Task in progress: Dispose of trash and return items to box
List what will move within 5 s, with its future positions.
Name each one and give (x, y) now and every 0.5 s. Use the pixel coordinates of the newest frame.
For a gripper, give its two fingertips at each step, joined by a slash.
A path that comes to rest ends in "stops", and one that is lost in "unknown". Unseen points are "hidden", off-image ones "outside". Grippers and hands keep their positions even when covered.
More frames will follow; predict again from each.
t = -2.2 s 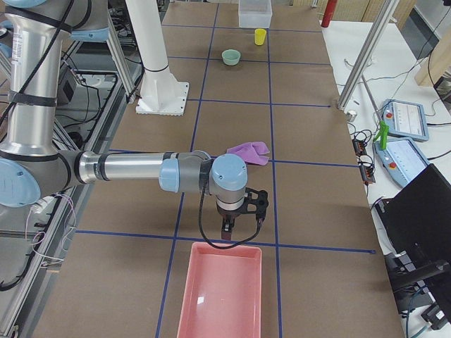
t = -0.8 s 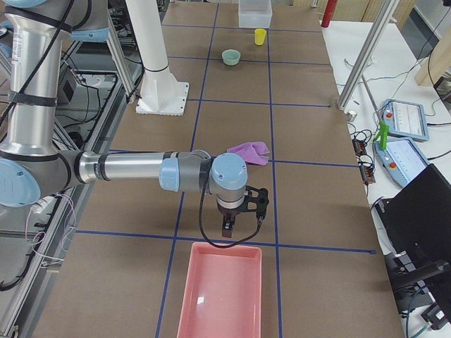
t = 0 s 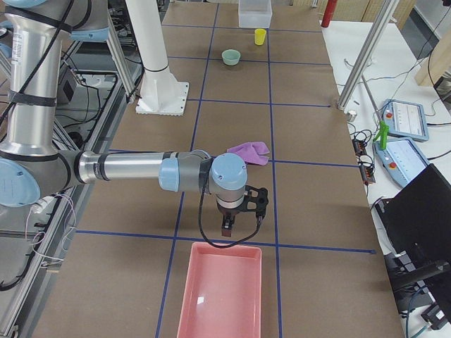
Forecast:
robot's left gripper: outside/(258, 2) outside/(257, 3) outside/(258, 3) outside/(260, 1) outside/(263, 4) (264, 14)/(265, 19) (264, 24)/(266, 29) (262, 27)/(264, 32) (258, 30)/(259, 35) (257, 34)/(257, 36) (258, 30)/(258, 30)

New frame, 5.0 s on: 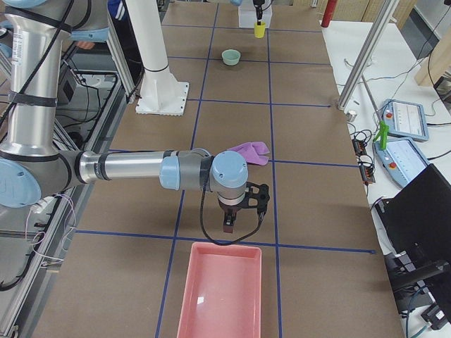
yellow cup: (259, 30) (256, 20) (252, 10) (248, 0) (251, 1) (253, 2) (251, 5) (250, 8) (249, 10) stops
robot's left gripper: (258, 29)/(258, 29) (263, 11)/(263, 11) outside outside outside outside (250, 5)/(250, 5) (247, 9)/(247, 9) (247, 10)/(247, 10) (247, 9)/(248, 10) (248, 5)/(250, 10)

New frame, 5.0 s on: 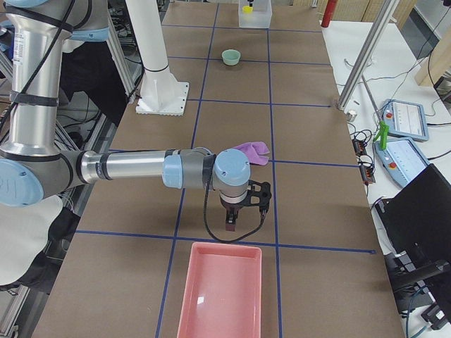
light green bowl: (231, 57) (231, 57) (231, 57) (231, 57) (231, 57) (231, 57) (231, 57) (231, 57) (230, 52) (230, 47) (241, 32)
robot's left gripper: (248, 4)/(250, 9) outside outside/(262, 2) (250, 27)/(254, 32) (245, 41)/(249, 46) (238, 47)/(241, 52) (232, 51)/(234, 56) (230, 53)/(231, 58) (230, 56)/(231, 57) (228, 47)/(228, 47) (238, 32)/(238, 32)
robot's right gripper: (236, 200)/(233, 225) (236, 199)/(233, 224) (239, 198)/(237, 223) (240, 197)/(238, 222) (239, 196)/(238, 220) (240, 194)/(238, 219) (242, 194)/(241, 218) stops

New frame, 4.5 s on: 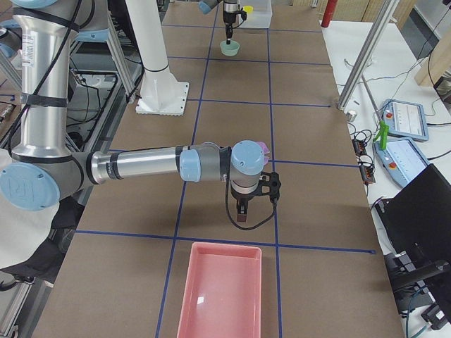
light green bowl: (230, 48) (240, 33) (251, 18) (258, 7) hidden hidden hidden hidden hidden hidden (260, 1)
robot's left gripper: (228, 48)/(228, 48) (237, 33)/(237, 33) (251, 18)/(251, 18) (257, 2)/(257, 2) outside outside outside stops

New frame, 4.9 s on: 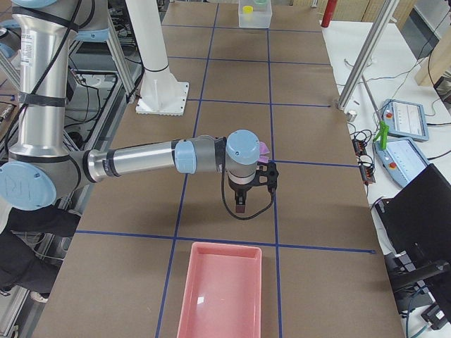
light green bowl: (260, 0) (260, 3) (260, 6) stops
robot's left gripper: outside outside/(259, 1) outside outside outside outside/(271, 0) stops
robot's right gripper: (241, 184)/(240, 208) (241, 184)/(240, 208) (241, 183)/(241, 207) (241, 183)/(241, 207) (241, 180)/(240, 204) (241, 156)/(240, 178) (244, 131)/(245, 149) (251, 137)/(253, 153) (248, 141)/(251, 156) (248, 140)/(251, 154) (250, 148)/(251, 151)

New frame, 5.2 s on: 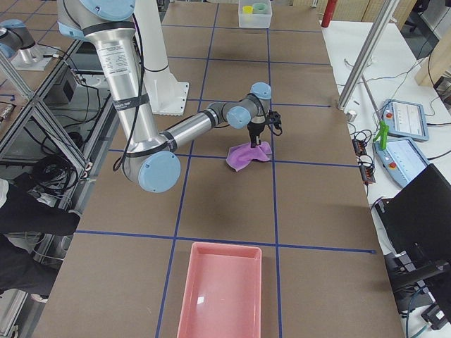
purple cloth: (249, 155) (249, 167) (249, 179) (244, 204) (229, 259) (221, 295) (223, 296) (223, 287) (223, 280) stops
robot's left gripper: outside/(270, 3) outside/(271, 3) outside/(271, 3) outside/(271, 2) outside/(271, 3) outside/(271, 4) outside/(273, 4) outside/(273, 3) outside/(267, 3) outside/(259, 5) outside/(258, 3)
robot's right gripper: (252, 148)/(253, 149) (264, 135)/(264, 136) (262, 149)/(263, 150) (242, 214)/(243, 215) (227, 271)/(227, 272) (217, 294)/(217, 295) (219, 292)/(219, 302) (249, 272)/(251, 303) (278, 228)/(279, 256) (267, 204)/(265, 230) (255, 210)/(253, 235)

